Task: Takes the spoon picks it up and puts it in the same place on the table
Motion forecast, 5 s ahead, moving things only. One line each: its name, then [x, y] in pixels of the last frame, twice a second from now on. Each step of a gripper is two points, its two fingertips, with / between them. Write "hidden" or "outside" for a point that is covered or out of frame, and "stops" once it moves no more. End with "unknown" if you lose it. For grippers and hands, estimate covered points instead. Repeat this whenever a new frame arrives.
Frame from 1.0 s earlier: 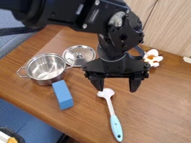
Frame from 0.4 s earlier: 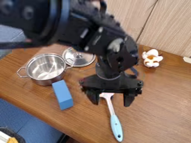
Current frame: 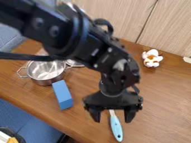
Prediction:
white spoon with light blue handle: [112, 115] [112, 115] [112, 114] [114, 111] [126, 98] [158, 71] [177, 71] [175, 71] [160, 71] [142, 68] [133, 66]
white and brown plush toy: [152, 59] [152, 59] [152, 59] [152, 59] [152, 59] hidden [152, 59] [149, 58] [142, 57] [128, 57] [118, 58]
black robot gripper: [97, 122]/[128, 122] [103, 133]/[131, 130] [107, 132]/[130, 129] [113, 128]/[126, 126] [122, 113]/[136, 113] [153, 85]/[167, 85] [172, 84]/[184, 84] [172, 84]/[183, 84] [158, 85]/[170, 84] [142, 81]/[153, 80] [133, 79]/[144, 77]

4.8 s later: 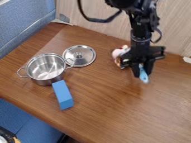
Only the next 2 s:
white spoon with light blue handle: [137, 64] [127, 70] [119, 71] [115, 72] [114, 81]
white and brown plush toy: [122, 56] [113, 62] [106, 66] [104, 66] [103, 66]
black robot gripper: [137, 77]/[148, 75] [127, 82]/[138, 80] [119, 84]/[130, 81] [115, 85]/[126, 83] [112, 94]/[124, 92]

